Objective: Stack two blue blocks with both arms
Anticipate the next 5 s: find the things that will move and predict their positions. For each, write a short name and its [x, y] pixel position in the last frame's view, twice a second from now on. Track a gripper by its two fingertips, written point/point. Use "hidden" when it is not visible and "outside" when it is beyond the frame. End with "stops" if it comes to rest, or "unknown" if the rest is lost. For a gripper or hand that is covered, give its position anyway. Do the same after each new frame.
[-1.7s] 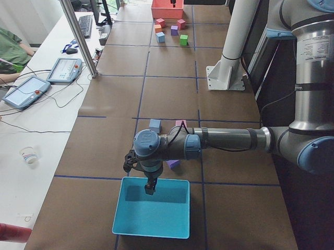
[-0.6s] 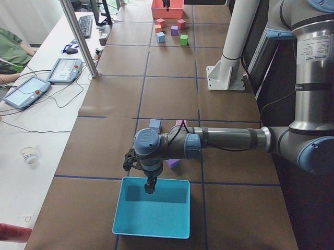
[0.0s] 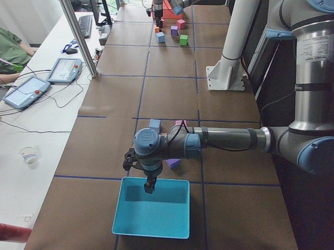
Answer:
light blue block: [160, 37] [160, 37] [160, 37] [157, 45] [152, 54] [154, 61] [155, 69] [156, 74] stops
robot's left gripper: [153, 189]/[159, 170] [153, 189]/[159, 170] [153, 189]/[159, 170] [153, 189]/[159, 170] [153, 189]/[159, 170] [153, 189]/[159, 170] [153, 190]/[159, 171] [153, 189]/[159, 170] [152, 189]/[158, 170] [143, 182]/[152, 164] [130, 167]/[141, 151]
robot's right gripper: [161, 34]/[159, 29] [162, 39]/[159, 35] [163, 42]/[160, 38] [158, 45]/[157, 42] [154, 60]/[154, 56] [155, 74]/[157, 69] [157, 76]/[158, 71] [154, 75]/[156, 68] [148, 63]/[150, 56] [151, 39]/[150, 34] [160, 18]/[156, 14]

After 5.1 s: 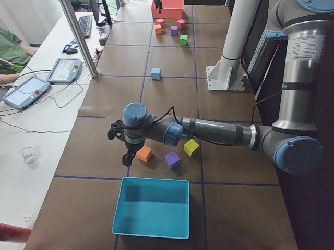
light blue block: hidden hidden [155, 126] [155, 126] [155, 125] [155, 124] [154, 121] [152, 99] [151, 76] [153, 70] [156, 67]
robot's left gripper: [130, 164]/[140, 149] [133, 145]/[141, 131] [145, 134]/[150, 121] [152, 131]/[156, 120] [154, 131]/[157, 120] [155, 133]/[158, 122] [155, 127]/[157, 120] [151, 103]/[152, 98] [153, 76]/[154, 71] [156, 70]/[157, 65] [157, 71]/[159, 67]
robot's right gripper: [161, 16]/[158, 12] [172, 8]/[170, 4] stops

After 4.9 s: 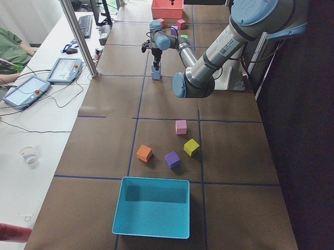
robot's left gripper: [157, 71]/[159, 67] [158, 72]/[159, 67] [153, 69]/[156, 61] [148, 76]/[151, 67] [141, 105]/[148, 94] [141, 149]/[150, 135] [154, 178]/[159, 160] [159, 187]/[162, 168] stops

